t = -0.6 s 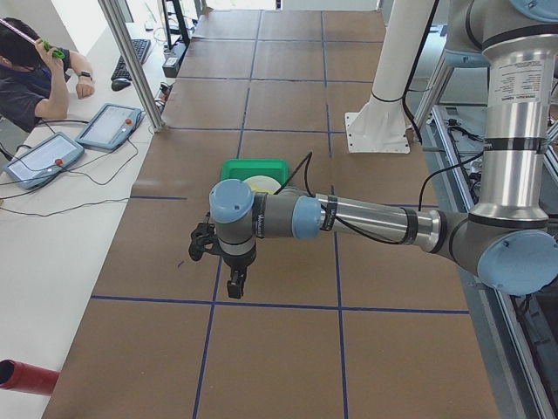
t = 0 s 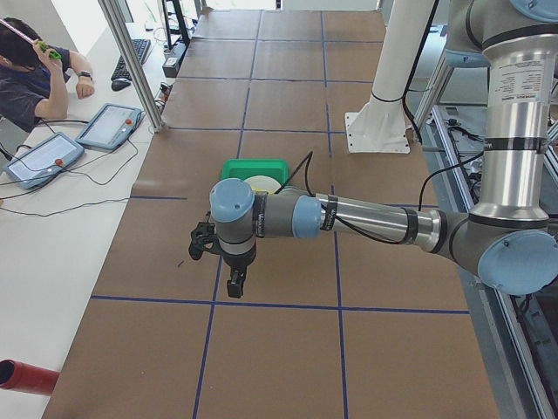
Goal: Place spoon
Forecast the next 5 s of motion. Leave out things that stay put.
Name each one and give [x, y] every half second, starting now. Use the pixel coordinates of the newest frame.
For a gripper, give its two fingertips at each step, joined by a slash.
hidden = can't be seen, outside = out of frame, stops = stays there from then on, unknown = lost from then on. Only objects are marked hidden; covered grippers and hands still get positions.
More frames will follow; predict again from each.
robot gripper: [235, 299]/[236, 294] [236, 264]/[238, 260] [237, 229]/[239, 226] [242, 207]/[243, 204] [248, 199]/[250, 195] [254, 196]/[255, 192] [256, 197]/[258, 193] [258, 197]/[260, 193] [260, 197]/[262, 193] stops

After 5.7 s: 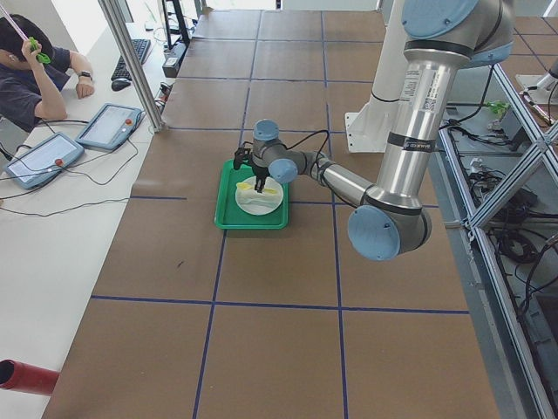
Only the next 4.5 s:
yellow plastic spoon: [256, 189] [248, 178] [250, 175] [253, 174] [256, 172] hidden hidden hidden hidden [256, 172]
robot gripper: [258, 192]/[259, 189] [253, 181]/[254, 178] [255, 178]/[256, 175] [258, 176]/[259, 173] [260, 174]/[261, 171] [251, 201]/[252, 198] [239, 234]/[241, 230] [228, 268]/[229, 263] [236, 292]/[238, 287] [251, 314]/[253, 309]

